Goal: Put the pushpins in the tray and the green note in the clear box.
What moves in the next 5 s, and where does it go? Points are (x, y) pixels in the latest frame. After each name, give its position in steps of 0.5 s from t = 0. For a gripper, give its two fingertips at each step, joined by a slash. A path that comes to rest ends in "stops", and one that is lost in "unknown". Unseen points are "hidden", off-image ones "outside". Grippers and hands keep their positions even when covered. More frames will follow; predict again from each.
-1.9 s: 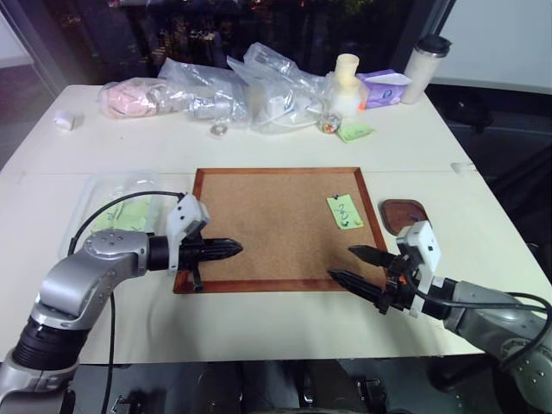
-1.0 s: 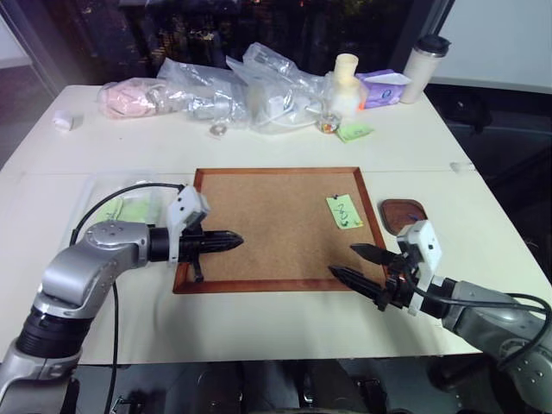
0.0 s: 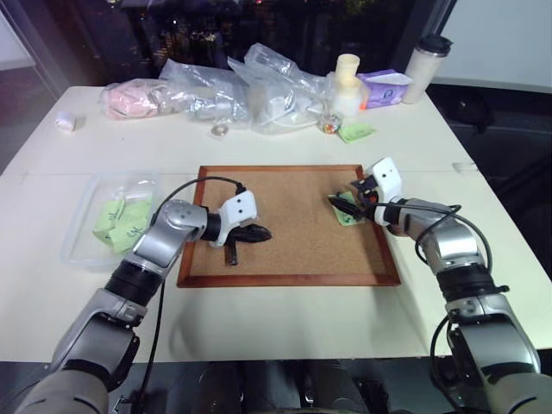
blue pushpin: (338, 194) (337, 193) (338, 193) (340, 188) (358, 169) hidden hidden hidden (435, 229) (435, 229) hidden
yellow pushpin: hidden hidden (360, 222) (360, 224) (360, 225) (358, 226) (356, 226) (356, 226) (356, 227) (356, 227) (369, 215)
wood-framed cork board: (285, 226) (284, 226) (284, 227) (284, 230) (284, 232) (283, 233) (282, 234) stops
left gripper: (272, 234)/(271, 236) (270, 235)/(269, 238) (269, 238)/(268, 241) (270, 241)/(269, 244) (269, 244)/(268, 246) (268, 245)/(267, 247) (267, 245)/(267, 248) (267, 245)/(266, 248) stops
right gripper: (328, 198)/(350, 183) (331, 192)/(339, 188) (334, 191)/(338, 189) (337, 187)/(340, 184) (355, 167)/(359, 164) (379, 187)/(383, 185) (392, 210)/(420, 207) (373, 219)/(397, 214) (354, 228)/(373, 221) (352, 229)/(359, 225) (366, 215)/(370, 212)

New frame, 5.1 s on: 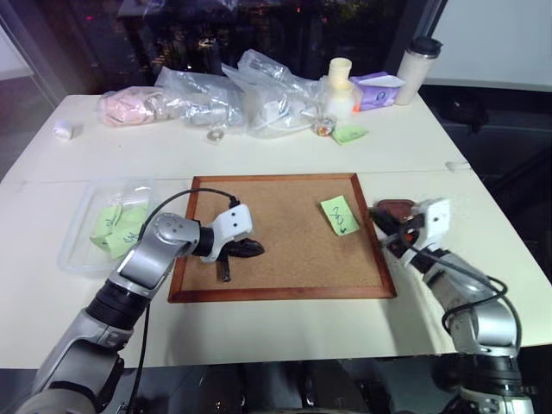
green note: (340, 216) (339, 217) (339, 217) (339, 217) (339, 217) (339, 217) (342, 212) (346, 203) (351, 193) (349, 181) (345, 173)
yellow pushpin: (372, 212) (398, 209) (394, 209) (387, 207) (387, 208) (387, 208) (387, 208) (387, 208) (386, 209) hidden hidden
left gripper: (265, 249)/(264, 252) (265, 249)/(264, 252) (265, 249)/(264, 252) (265, 249)/(264, 252) (265, 249)/(264, 252) (265, 249)/(264, 252) (265, 249)/(264, 252) (264, 249)/(263, 252) (264, 249)/(263, 252) (272, 208)/(278, 216) (287, 153)/(300, 168)
right gripper: (369, 211)/(373, 209) (396, 208)/(399, 206) (370, 215)/(385, 206) (336, 223)/(366, 204) (325, 232)/(353, 216) (322, 233)/(349, 219) (327, 224)/(348, 215) (335, 214)/(348, 207) (343, 203)/(348, 200) (341, 191)/(344, 189) (338, 184)/(341, 181)

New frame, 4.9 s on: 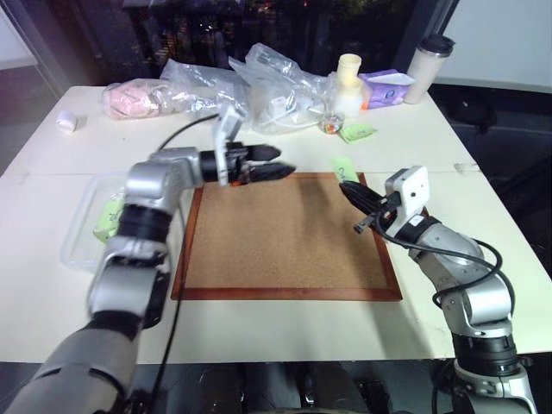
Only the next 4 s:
green note: (347, 173) (339, 172) (332, 171) (327, 170) (322, 169) (318, 170) (287, 151) (255, 132) (175, 128)
left gripper: (281, 152)/(296, 168) (311, 157)/(319, 167) (341, 163)/(341, 167) (344, 161)/(344, 163) (340, 157)/(340, 160) (340, 157)/(339, 160) (302, 146)/(302, 148) (264, 134)/(265, 136) (184, 129)/(187, 131)
right gripper: (339, 184)/(342, 181) (334, 184)/(338, 182) (329, 185)/(333, 182) (343, 182)/(348, 179) (371, 177)/(376, 175) (402, 187)/(406, 185) (383, 185)/(396, 177) (364, 182)/(386, 170) (304, 204)/(331, 177)

